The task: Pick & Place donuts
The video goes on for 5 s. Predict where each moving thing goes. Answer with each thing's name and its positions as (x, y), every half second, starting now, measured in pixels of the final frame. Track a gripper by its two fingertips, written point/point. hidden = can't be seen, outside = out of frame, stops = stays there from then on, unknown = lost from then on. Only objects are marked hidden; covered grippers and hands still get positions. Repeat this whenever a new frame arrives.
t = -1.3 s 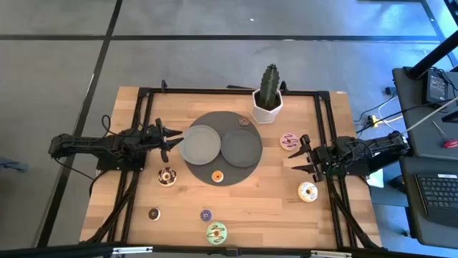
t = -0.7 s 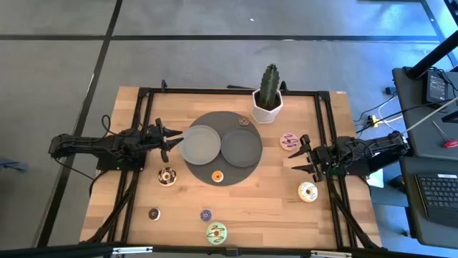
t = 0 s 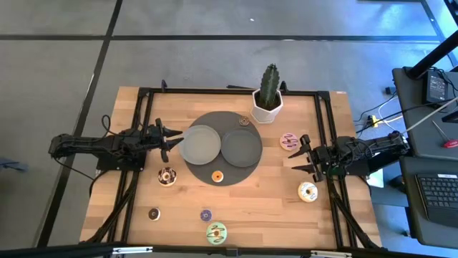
robot's left gripper: (183, 133)/(184, 138) (183, 133)/(184, 138) (183, 133)/(184, 138) (183, 133)/(184, 138) (183, 133)/(184, 138) (183, 133)/(184, 138) (183, 133)/(184, 138) (183, 134)/(184, 138) (183, 133)/(184, 139) (183, 132)/(184, 140) (180, 144)/(181, 152)
robot's right gripper: (292, 168)/(289, 158) (292, 168)/(289, 158) (292, 168)/(289, 158) (292, 168)/(289, 158) (292, 168)/(288, 158) (292, 167)/(288, 158) (291, 166)/(288, 155) (291, 165)/(287, 152) (291, 165)/(287, 152) (290, 162)/(287, 150) (289, 158)/(287, 146)

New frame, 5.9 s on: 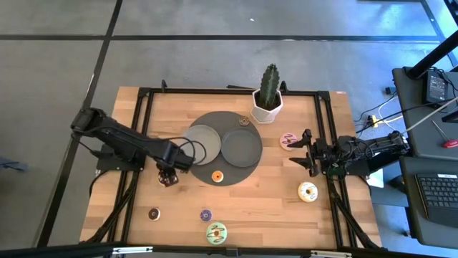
large chocolate sprinkle donut: (167, 176) (167, 176) (165, 177) (190, 160) (197, 138) (195, 136) stops
robot's left gripper: (165, 167)/(167, 173) (165, 168)/(166, 173) (164, 173)/(164, 173) (188, 153)/(189, 153) (195, 134)/(195, 134) (192, 131)/(193, 132) (190, 127)/(193, 132) (210, 136)/(212, 142) (224, 166)/(223, 173) (220, 165)/(220, 172) (219, 170)/(219, 175)

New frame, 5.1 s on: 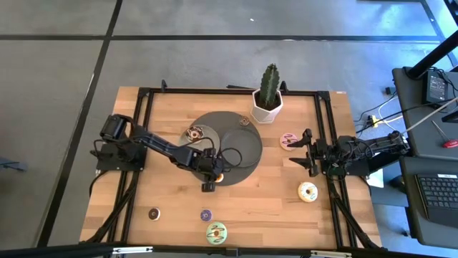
small orange donut: (218, 176) (219, 173) (235, 138) (238, 139) (239, 141) stops
robot's left gripper: (219, 171)/(219, 176) (221, 170)/(221, 170) (236, 136)/(236, 136) (238, 137)/(238, 137) (240, 140)/(240, 140) (240, 141)/(241, 141) (240, 138)/(242, 142) (240, 118)/(243, 122) (241, 115)/(244, 119) (235, 108)/(236, 113) (197, 154)/(196, 159)
robot's right gripper: (289, 158)/(287, 146) (289, 158)/(287, 146) (289, 158)/(287, 146) (289, 158)/(288, 146) (289, 158)/(288, 146) (289, 158)/(288, 146) (289, 158)/(288, 146) (289, 158)/(288, 146) (289, 158)/(288, 146) (287, 150)/(287, 139) (287, 139)/(291, 127)

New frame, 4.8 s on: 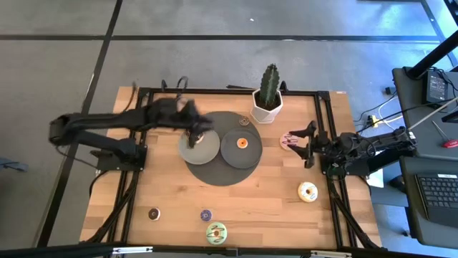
large pink striped donut: (289, 142) (289, 142) hidden hidden hidden (289, 142) (289, 142) (287, 142) (268, 142) (250, 141) (240, 140)
robot's left gripper: (213, 124)/(213, 130) (195, 165)/(193, 170) (200, 168)/(197, 174) (202, 166)/(199, 172) (201, 166)/(199, 172) (201, 166)/(199, 172) (201, 166)/(199, 172) (201, 166)/(199, 172) (204, 164)/(202, 170) (217, 149)/(217, 154) (226, 148)/(228, 152)
robot's right gripper: (287, 144)/(289, 133) (287, 137)/(292, 126) (284, 138)/(288, 126) (293, 141)/(303, 136) (292, 137)/(303, 131) (290, 140)/(299, 136) (291, 140)/(295, 138) (293, 139)/(293, 138) (288, 135)/(288, 135) (248, 139)/(248, 139) (244, 135)/(244, 135)

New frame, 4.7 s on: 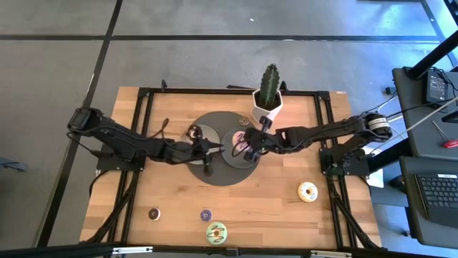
large pink striped donut: (242, 141) (239, 138) (236, 139) (235, 140) (235, 141) (235, 142) (235, 142) (234, 142) (231, 143) (225, 145) (219, 145)
robot's left gripper: (224, 146)/(225, 150) (226, 144)/(229, 149) (227, 137)/(232, 143) (226, 136)/(231, 142) (226, 135)/(230, 141) (230, 141)/(233, 145) (229, 138)/(231, 141) (228, 137)/(230, 140) (229, 138)/(229, 138) (225, 138)/(225, 138) (207, 143)/(207, 143)
robot's right gripper: (244, 137)/(244, 136) (242, 133)/(242, 132) (239, 134)/(240, 134) (236, 136)/(236, 135) (237, 138)/(237, 137) (236, 137)/(236, 137) (235, 139)/(235, 139) (233, 141)/(233, 141) (233, 141)/(233, 141) (234, 142)/(237, 134) (244, 141)/(246, 133)

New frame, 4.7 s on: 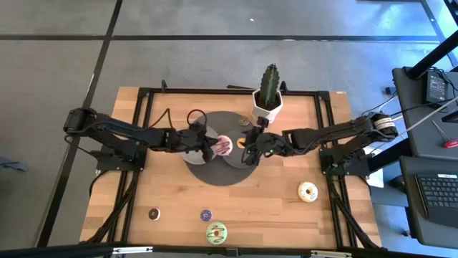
large pink striped donut: (223, 145) (217, 145) (212, 145) stops
robot's left gripper: (218, 140)/(218, 141) (206, 140)/(206, 140) (206, 143)/(206, 143) (205, 141)/(206, 142) (205, 142)/(207, 143) (208, 134)/(212, 137) (206, 134)/(210, 137) (207, 137)/(210, 140) stops
robot's right gripper: (240, 142)/(242, 133) (244, 141)/(246, 134) (245, 141)/(247, 134) (246, 142)/(248, 134) (245, 140)/(248, 133) (240, 129)/(243, 123) (233, 126)/(236, 121) (234, 125)/(238, 120) (238, 122)/(242, 118) (239, 123)/(242, 120) (240, 123)/(241, 122)

